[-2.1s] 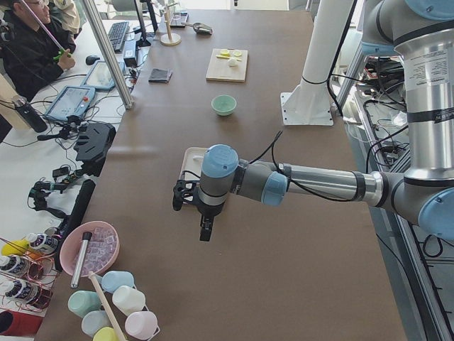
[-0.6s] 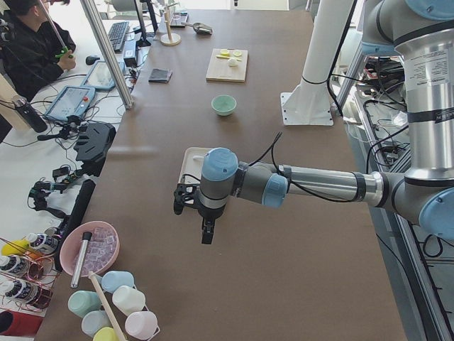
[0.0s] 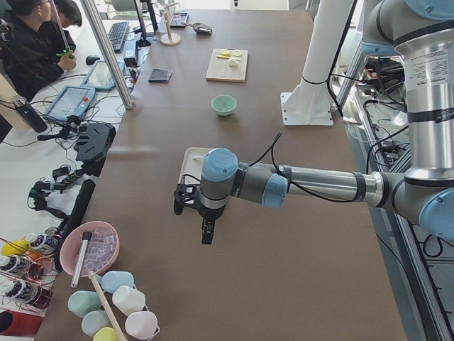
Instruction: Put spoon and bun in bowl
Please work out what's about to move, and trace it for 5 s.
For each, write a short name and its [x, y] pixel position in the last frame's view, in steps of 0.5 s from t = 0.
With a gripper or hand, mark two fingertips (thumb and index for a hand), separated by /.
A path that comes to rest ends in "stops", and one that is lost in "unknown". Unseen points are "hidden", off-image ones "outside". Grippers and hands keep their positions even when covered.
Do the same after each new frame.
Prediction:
robot's left gripper: [205, 241]/[208, 216] [206, 241]/[208, 216] [205, 241]/[208, 216] [205, 241]/[208, 216] [194, 220]/[200, 197] [181, 177]/[191, 159] [184, 158]/[193, 142] [184, 159]/[193, 144] [192, 158]/[200, 144] [196, 161]/[204, 148] [199, 164]/[205, 153]
robot's right gripper: [236, 8]/[237, 3] [236, 8]/[237, 3] [236, 8]/[237, 3] [236, 8]/[237, 3] [235, 8]/[235, 3] [227, 8]/[227, 3] [224, 10]/[223, 6] [221, 16]/[219, 13] [219, 23]/[218, 19] [219, 26]/[218, 22] [220, 28]/[218, 24]

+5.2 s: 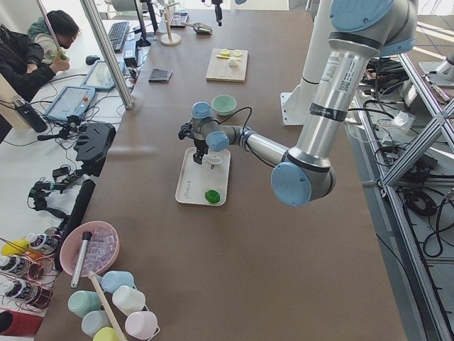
white spoon: [210, 160] [210, 160] [203, 145] [198, 129] [205, 115] [211, 101] [217, 90] [217, 91] [217, 92] stops
person's right hand: [60, 52]/[67, 60] [47, 46]/[53, 49] [49, 45]/[56, 49] [51, 42]/[59, 47] [51, 30]/[59, 37] [51, 18]/[59, 27] [51, 8]/[59, 19] [53, 10]/[60, 20] [53, 11]/[61, 21] stops
robot's left gripper: [200, 164]/[206, 154] [203, 161]/[204, 159] [198, 155]/[199, 153] [189, 123]/[190, 120] [202, 99]/[202, 96] [210, 94]/[210, 91] [213, 92]/[213, 90] [213, 93]/[213, 91] stops
robot's right gripper: [220, 28]/[218, 24] [220, 28]/[218, 24] [220, 28]/[219, 25] [222, 32]/[221, 28] [225, 39]/[224, 34] [229, 50]/[227, 43] [229, 59]/[227, 52] [227, 65]/[225, 58] [230, 66]/[228, 59] [234, 64]/[233, 58] [236, 65]/[235, 62]

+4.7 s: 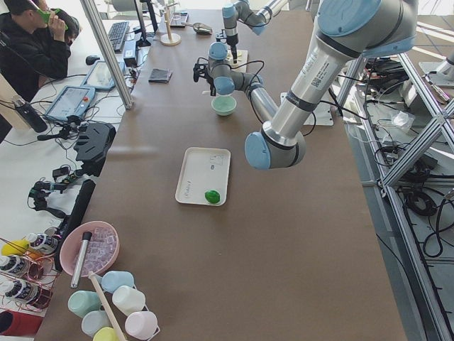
white spoon: [216, 94] [215, 96] [214, 99] [215, 101] [217, 103] [218, 105] hidden hidden hidden hidden [219, 106]
white bun: [232, 63] [231, 60] [229, 58] [228, 59] [227, 61] [226, 63] [228, 73] [230, 86] [233, 98] [228, 103] [224, 108]
person's right hand: [55, 13]/[62, 21] [57, 13]/[64, 22] [58, 14]/[66, 23] [59, 15]/[67, 23] [60, 15]/[68, 23] [60, 16]/[68, 23] [61, 15]/[69, 23] [62, 15]/[69, 23] stops
robot's left gripper: [212, 96]/[213, 93] [212, 96]/[212, 94] [211, 100]/[211, 97] [211, 101]/[211, 98] [216, 103]/[217, 97] [211, 104]/[213, 89] [190, 118]/[197, 104] [175, 133]/[185, 119] [173, 135]/[183, 121] [171, 137]/[182, 123] [169, 157]/[180, 141]
robot's right gripper: [235, 65]/[234, 60] [235, 63]/[234, 61] [230, 60]/[230, 59] [228, 59]/[228, 58] [227, 60]/[226, 59] [226, 63]/[226, 63] [227, 77]/[227, 77] [228, 92]/[228, 91] [233, 100]/[233, 96] [229, 88]/[230, 81] [228, 57]/[226, 51]

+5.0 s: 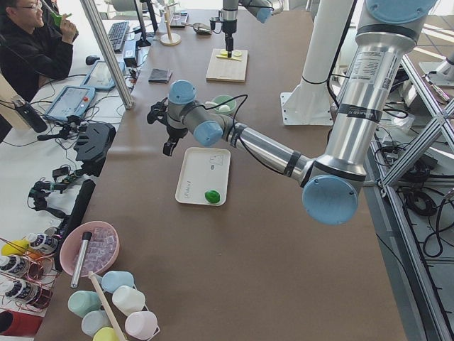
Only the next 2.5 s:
robot's left gripper: [170, 155]/[180, 139] [167, 188]/[179, 170] [173, 228]/[184, 206] [180, 240]/[187, 216] stops
robot's right gripper: [229, 59]/[227, 53] [221, 41]/[221, 33] [224, 24]/[223, 16] [228, 13]/[227, 6] [230, 9]/[230, 3] [230, 8]/[230, 2]

